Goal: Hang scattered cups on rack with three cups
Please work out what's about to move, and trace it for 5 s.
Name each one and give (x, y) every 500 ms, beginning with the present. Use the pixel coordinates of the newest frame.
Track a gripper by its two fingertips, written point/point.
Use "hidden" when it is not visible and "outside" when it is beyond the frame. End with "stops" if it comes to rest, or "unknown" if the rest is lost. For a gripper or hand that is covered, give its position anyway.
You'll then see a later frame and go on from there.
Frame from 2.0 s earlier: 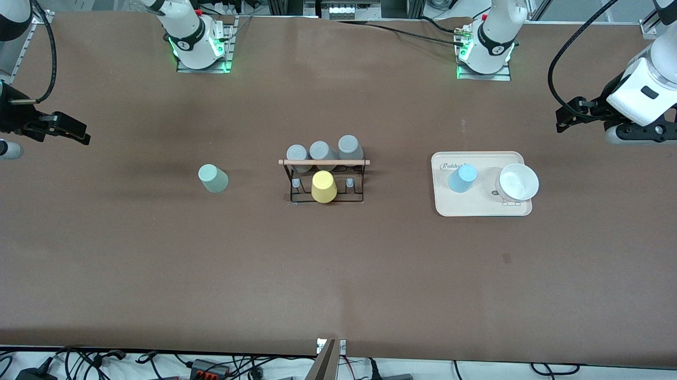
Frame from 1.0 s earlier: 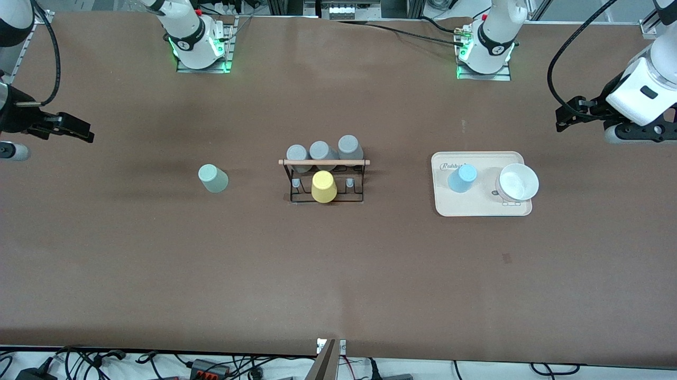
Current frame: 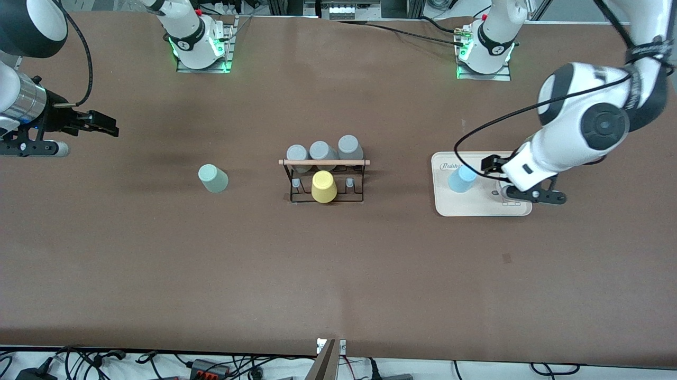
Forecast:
light blue cup: (462, 178) (462, 178) (462, 178) (462, 178) (462, 178) (468, 184) (478, 182) (430, 185) (366, 184) (352, 185) (348, 184)
robot's left gripper: (487, 171)/(520, 175) (463, 171)/(493, 176) (459, 171)/(487, 177) (455, 175)/(482, 180) (450, 175)/(475, 181) (456, 180)/(475, 186) (471, 177)/(493, 184) (414, 178)/(440, 182) (355, 179)/(379, 179) (341, 178)/(364, 179) (338, 179)/(361, 181)
robot's right gripper: (80, 133)/(117, 133) (84, 132)/(121, 132) (87, 131)/(123, 131) (89, 129)/(125, 129) (92, 128)/(127, 128) (92, 128)/(128, 127) (93, 128)/(128, 127) (94, 127)/(129, 127) (97, 126)/(131, 125) stops

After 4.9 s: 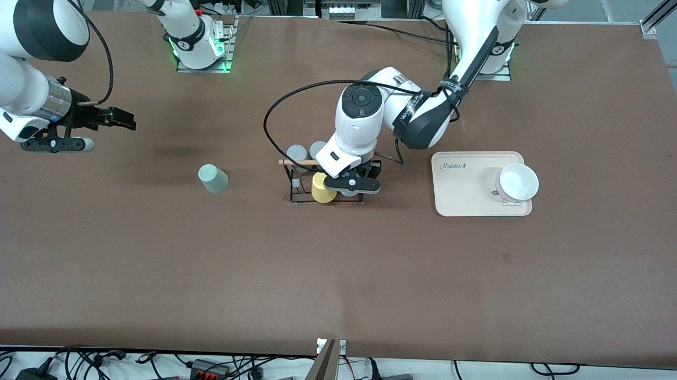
pale green cup: (213, 178) (213, 178) (213, 178) (213, 178) (213, 178) (213, 178) (213, 179) (213, 180) (212, 179) (212, 174) (244, 178)
robot's left gripper: (338, 178)/(361, 180) (337, 184)/(358, 186) (338, 184)/(360, 187) (335, 183)/(365, 186) (359, 179)/(394, 181) (434, 165)/(475, 166) (512, 150)/(555, 157) (562, 143)/(604, 146) (563, 122)/(607, 127) (561, 124)/(603, 130) (557, 124)/(599, 131)
robot's right gripper: (99, 127)/(134, 127) (109, 129)/(143, 128) (117, 131)/(151, 128) (146, 151)/(178, 147) (177, 174)/(207, 168) (189, 178)/(217, 174) (195, 178)/(223, 174) (197, 178)/(223, 173) (201, 177)/(220, 174) (187, 167)/(210, 165) (238, 166)/(262, 167)

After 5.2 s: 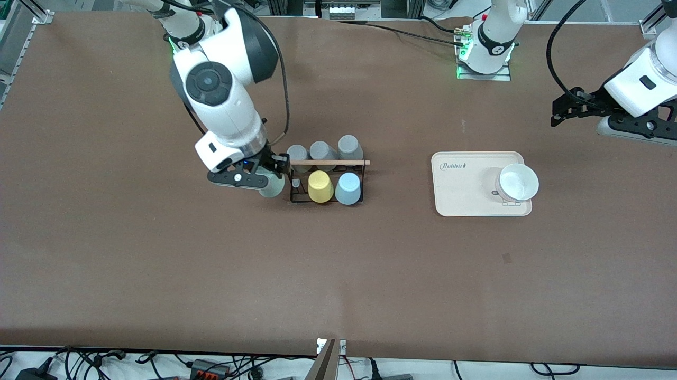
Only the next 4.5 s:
pale green cup: (270, 183) (283, 188) (295, 188) stops
robot's right gripper: (256, 172)/(280, 175) (270, 178)/(293, 181) (285, 176)/(307, 179) (285, 178)/(307, 180) (285, 180)/(306, 183) (280, 179)/(308, 183) (267, 179)/(299, 185) (179, 174)/(214, 182) (47, 163)/(87, 169) (11, 147)/(56, 151)

